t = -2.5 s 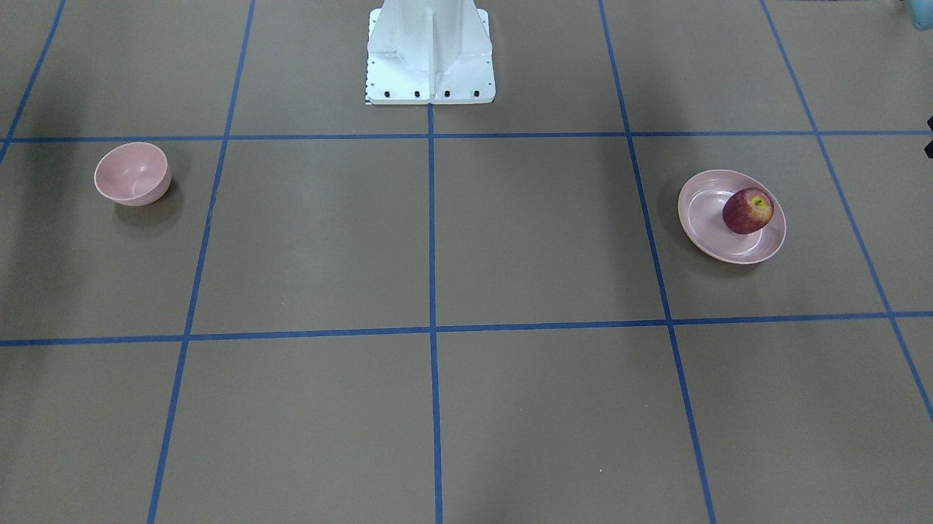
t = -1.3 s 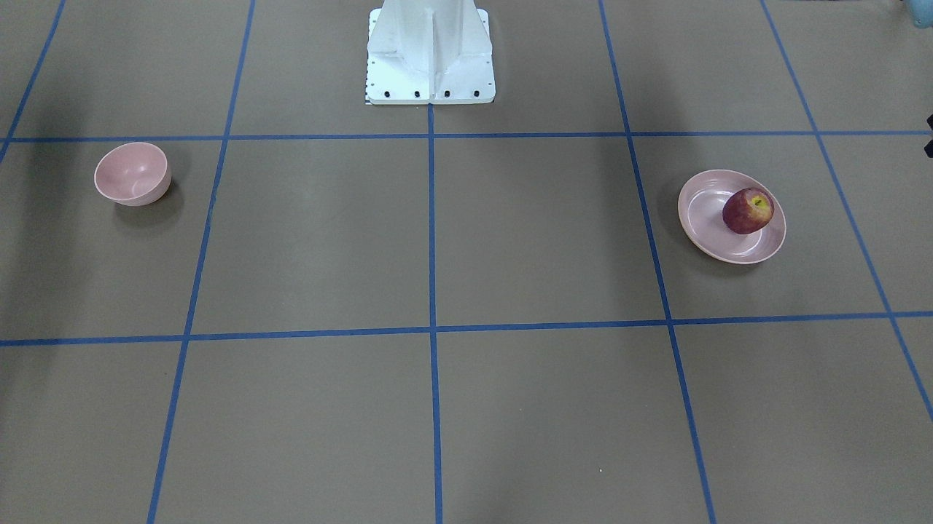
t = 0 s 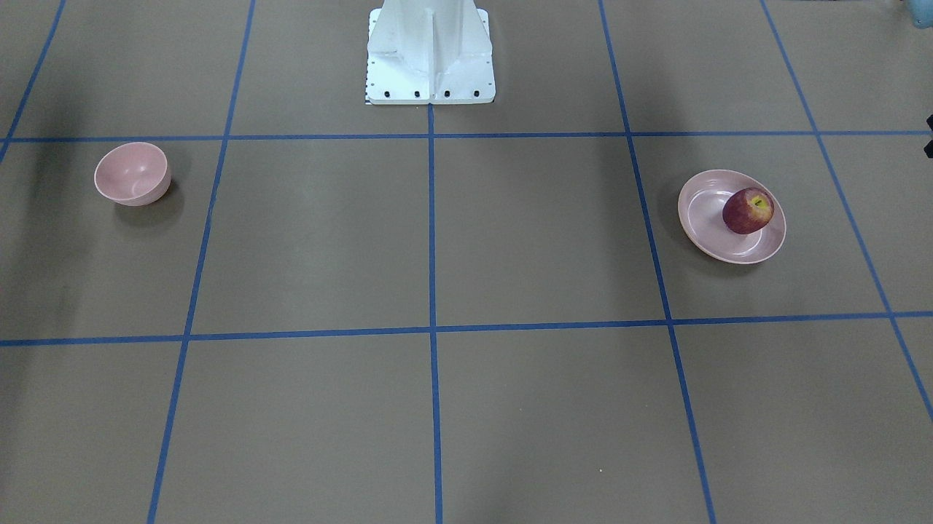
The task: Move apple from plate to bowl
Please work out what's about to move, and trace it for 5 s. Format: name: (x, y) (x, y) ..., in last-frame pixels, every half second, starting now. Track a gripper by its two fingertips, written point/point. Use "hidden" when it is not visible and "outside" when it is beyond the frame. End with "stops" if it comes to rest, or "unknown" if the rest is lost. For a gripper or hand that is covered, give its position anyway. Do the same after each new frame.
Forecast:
small pink bowl: (133, 175) (133, 175) (133, 175) (133, 175) (133, 175) (133, 175) (170, 186) (218, 201) (265, 217) (360, 268) (420, 301)
robot's right gripper: outside outside (28, 199)/outside (110, 195)/(65, 203) (118, 178)/(76, 186) (124, 178)/(93, 184) (115, 180)/(113, 180) (139, 172)/(137, 172) (229, 221)/(227, 222) (349, 280)/(347, 280) (395, 303)/(393, 303)

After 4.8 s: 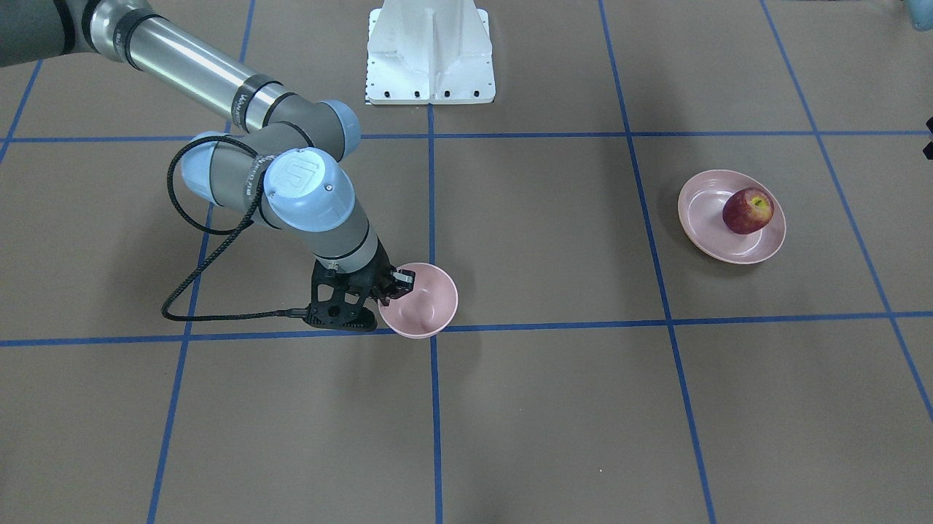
red apple: (748, 211) (748, 211) (748, 211) (748, 211) (748, 211) (748, 211) (748, 211) (748, 211) (735, 212) (657, 218) (579, 223)
robot's left gripper: outside/(929, 156) outside/(929, 157) outside/(913, 162) (853, 188)/(803, 185) (784, 194)/(737, 188) (777, 200)/(730, 193) (772, 217)/(725, 212) (772, 222)/(726, 218) (767, 219)/(723, 214) (748, 207)/(707, 202) (640, 193)/(592, 192)
robot's right gripper: (386, 300)/(383, 300) (401, 302)/(399, 302) (415, 303)/(390, 301) (316, 281)/(263, 278) (264, 267)/(212, 268) (252, 267)/(200, 268) (250, 268)/(198, 268) (251, 267)/(199, 268) (251, 267)/(199, 268) (243, 268)/(190, 268) (146, 244)/(93, 248)

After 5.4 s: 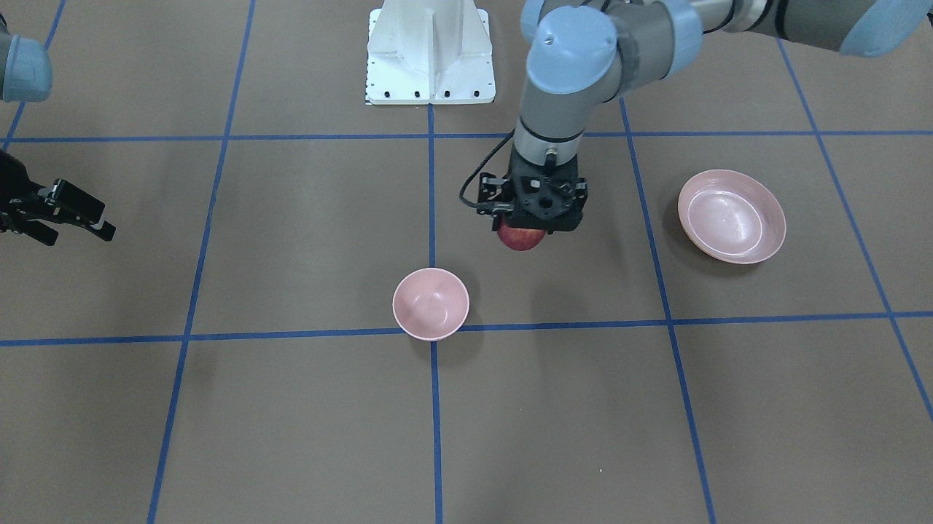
red apple: (522, 227) (445, 276) (431, 287) (429, 290) (427, 294) stops
robot's left gripper: (548, 230)/(498, 227) (466, 281)/(414, 280) (448, 291)/(400, 292) (450, 292)/(402, 293) (452, 294)/(404, 294) (457, 293)/(402, 294) (503, 258)/(447, 255) (705, 228)/(649, 214) (887, 210)/(829, 192) (916, 201)/(858, 183) (920, 204)/(862, 192)
robot's right gripper: (112, 236)/(59, 241) (111, 237)/(57, 242) (112, 238)/(58, 243) (114, 238)/(60, 242) (115, 239)/(62, 244) (116, 239)/(62, 244) (110, 240)/(56, 245) (23, 242)/outside outside outside outside

